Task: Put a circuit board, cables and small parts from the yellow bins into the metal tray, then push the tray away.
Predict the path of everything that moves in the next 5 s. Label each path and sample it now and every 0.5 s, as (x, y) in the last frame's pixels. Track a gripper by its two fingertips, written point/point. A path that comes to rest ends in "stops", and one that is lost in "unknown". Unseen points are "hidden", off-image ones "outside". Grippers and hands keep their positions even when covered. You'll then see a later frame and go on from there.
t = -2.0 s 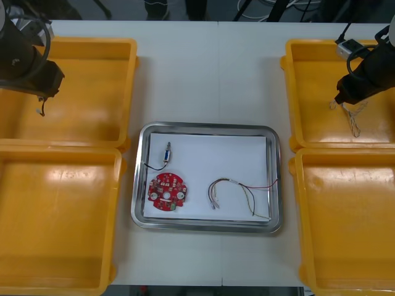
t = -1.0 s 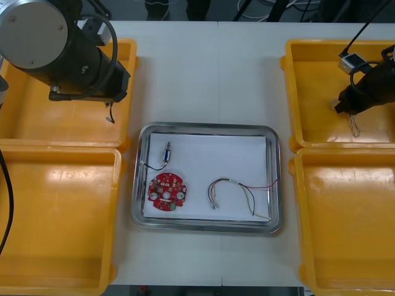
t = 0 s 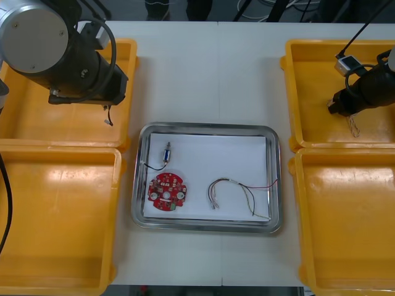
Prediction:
white twisted cable: (347, 113) (347, 113) (347, 113) (350, 110) (361, 102) (356, 82) (307, 93) (262, 126) (242, 146) (240, 153) (241, 157)
robot's right gripper: (329, 112)/(344, 106) (330, 114)/(344, 108) (337, 112)/(340, 111) (341, 117)/(341, 117) (356, 105)/(356, 105) (353, 79)/(354, 78) (299, 93)/(299, 93) (260, 131)/(260, 131) (233, 151)/(233, 150) (237, 155)/(237, 154) (236, 155)/(236, 153)

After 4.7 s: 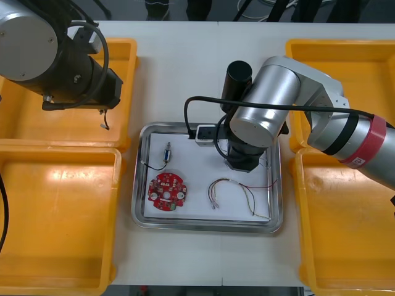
small silver part with black wire: (104, 110) (104, 110) (104, 110) (104, 110) (106, 110) (116, 112) (147, 126) (178, 143) (183, 154) stops
robot's left gripper: (109, 104)/(103, 104) (109, 104)/(103, 104) (109, 104)/(103, 104) (109, 104)/(103, 104) (110, 104)/(104, 104) (118, 105)/(112, 105) (153, 124)/(147, 124) (179, 136)/(173, 137) (187, 147)/(181, 148) (194, 146)/(175, 148) (192, 146)/(172, 148)
robot's right gripper: (237, 155)/(237, 155) (235, 161)/(237, 148) (241, 164)/(243, 145) (255, 147)/(258, 127) (249, 113)/(264, 95) (285, 102)/(305, 93) (336, 114)/(358, 110) (369, 152)/(393, 151) (383, 158)/outside stops

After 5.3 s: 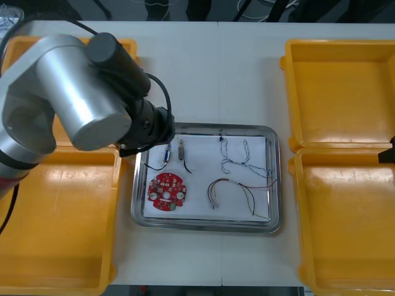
white twisted cable: (241, 160) (241, 160) (241, 160) (241, 160) (241, 160) (241, 160) (241, 160) (241, 160) (241, 160) (241, 159) (237, 149)
small silver part with black wire: (183, 157) (183, 157) (183, 157) (183, 157) (183, 157) (183, 157) (183, 157) (183, 157) (183, 157) (183, 156) (180, 148)
metal tray: (207, 178) (207, 178) (207, 178) (207, 178) (207, 178) (207, 178) (207, 178) (207, 178) (207, 178) (206, 177) (204, 167)
red circuit board: (167, 192) (167, 192) (167, 192) (167, 192) (167, 192) (167, 192) (167, 192) (167, 192) (167, 192) (167, 191) (165, 183)
small blue part with black wire: (164, 158) (164, 158) (164, 158) (164, 158) (164, 158) (164, 158) (164, 158) (164, 158) (164, 158) (164, 157) (161, 150)
multicoloured cable: (238, 193) (238, 193) (238, 193) (238, 193) (238, 193) (238, 193) (238, 193) (238, 193) (238, 193) (237, 192) (235, 181)
robot's left gripper: (168, 136)/(147, 140) (104, 125)/(80, 128) (55, 139)/(30, 144) (24, 157)/outside (19, 165)/outside stops
robot's right gripper: (379, 160)/outside (378, 161)/outside (331, 163)/(349, 152) (268, 178)/(280, 159) (232, 196)/(236, 173) (221, 220)/(220, 196) (218, 235)/(218, 212) (209, 243)/(209, 221) (207, 239)/(207, 218) (205, 230)/(205, 223) (203, 220)/(203, 214)

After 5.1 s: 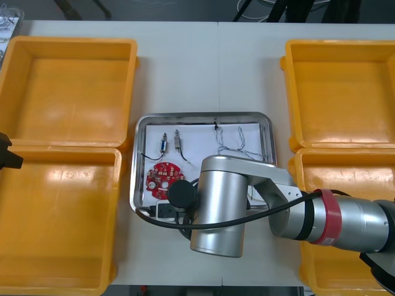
white twisted cable: (236, 146) (236, 126) (235, 106) (243, 89) (242, 81) (241, 72) (241, 64) (240, 59) stops
small silver part with black wire: (180, 146) (180, 129) (181, 109) (186, 93) (186, 83) (186, 72) (186, 63) (186, 58) stops
metal tray: (204, 164) (205, 143) (206, 122) (212, 103) (211, 93) (209, 84) (209, 75) (209, 69) stops
red circuit board: (165, 181) (167, 163) (170, 142) (176, 121) (175, 110) (174, 99) (173, 89) (173, 85) stops
small blue part with black wire: (160, 149) (161, 133) (163, 113) (170, 94) (170, 84) (169, 74) (169, 64) (170, 59) stops
multicoloured cable: (235, 179) (235, 156) (235, 134) (239, 116) (238, 107) (236, 98) (235, 90) (235, 84) stops
robot's right gripper: (204, 216)/(204, 210) (209, 193)/(208, 187) (210, 170)/(209, 165) (215, 149)/(215, 143) (216, 133)/(216, 128) (212, 121)/(212, 116) (206, 116)/(206, 111) (207, 110)/(207, 105) (208, 110)/(208, 100) (211, 117)/(213, 99) (219, 121)/(223, 100)

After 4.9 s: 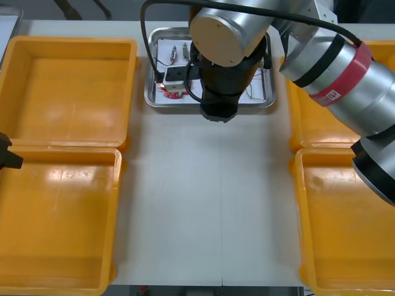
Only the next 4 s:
robot's right gripper: (213, 119)/(216, 98) (237, 116)/(249, 97) (286, 117)/(306, 109) (347, 128)/(370, 128) (381, 162)/outside (381, 165)/outside stops

